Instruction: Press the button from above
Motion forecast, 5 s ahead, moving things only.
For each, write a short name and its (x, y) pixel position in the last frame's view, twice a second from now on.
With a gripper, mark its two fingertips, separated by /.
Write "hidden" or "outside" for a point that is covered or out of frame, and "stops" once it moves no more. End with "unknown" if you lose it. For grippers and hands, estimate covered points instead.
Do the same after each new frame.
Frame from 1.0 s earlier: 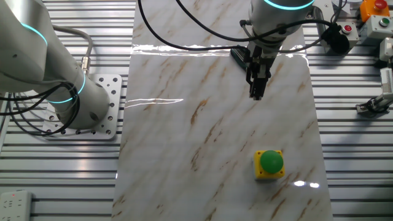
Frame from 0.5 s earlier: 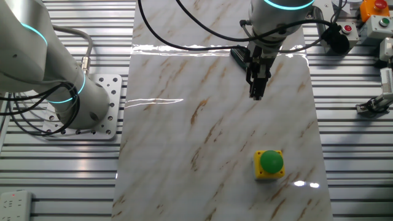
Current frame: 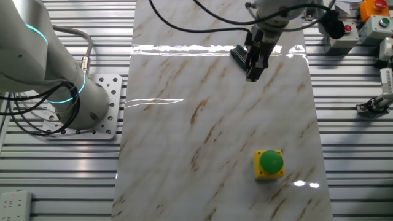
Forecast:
gripper: (250, 60)/(249, 78) (250, 77)/(249, 85) (246, 110)/(246, 110) (246, 134)/(246, 134) (255, 143)/(255, 143) (255, 159)/(255, 159) (270, 162)/(270, 162) (273, 161)/(273, 161) stops

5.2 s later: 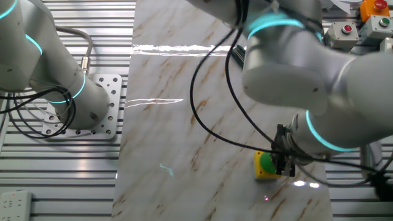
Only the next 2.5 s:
gripper: (274, 156)/(274, 156) (276, 149)/(276, 149) stops

